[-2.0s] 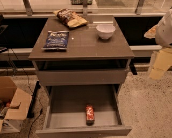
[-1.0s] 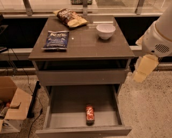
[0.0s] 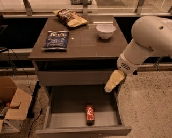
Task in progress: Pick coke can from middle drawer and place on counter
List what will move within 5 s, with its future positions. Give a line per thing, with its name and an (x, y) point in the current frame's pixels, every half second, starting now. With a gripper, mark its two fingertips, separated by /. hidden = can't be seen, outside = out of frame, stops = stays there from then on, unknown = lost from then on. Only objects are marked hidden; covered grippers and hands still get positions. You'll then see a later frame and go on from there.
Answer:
red coke can: (90, 114) (90, 114) (90, 114) (90, 114) (90, 114) (90, 114) (90, 114) (90, 114) (89, 114) (88, 115) (87, 115)
robot gripper with yellow fingers: (107, 90)/(119, 65) (104, 95)/(117, 75) (103, 97)/(118, 79) (96, 101)/(113, 88) (88, 105)/(106, 97) (84, 110)/(104, 107) (83, 111)/(103, 111) (81, 111)/(102, 113) (81, 111)/(100, 115) (82, 113)/(96, 116) (83, 114)/(92, 118)

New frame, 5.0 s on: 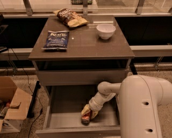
red coke can: (87, 115) (86, 115) (85, 115) (91, 114) (102, 107) (111, 89) (113, 62) (109, 55) (104, 47) (100, 40) (93, 34)
robot gripper with yellow fingers: (83, 114)/(92, 118) (81, 114)/(91, 118) (80, 114)/(90, 119) (86, 115)/(95, 120) (96, 110)/(105, 113) (104, 94)/(113, 95) (106, 68)/(116, 67) (102, 61)/(112, 60) (98, 54)/(108, 53) (93, 47)/(103, 46) (88, 40)/(97, 40)

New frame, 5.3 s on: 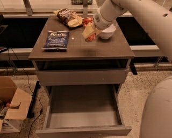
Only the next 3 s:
red coke can: (89, 29) (87, 30) (87, 31) (86, 33) (85, 35) stops
robot gripper with yellow fingers: (84, 36)/(94, 35) (81, 36)/(91, 34) (81, 37)/(89, 33) (80, 39)/(87, 34) (79, 42)/(86, 36) (77, 44)/(86, 36) (73, 46)/(88, 34)

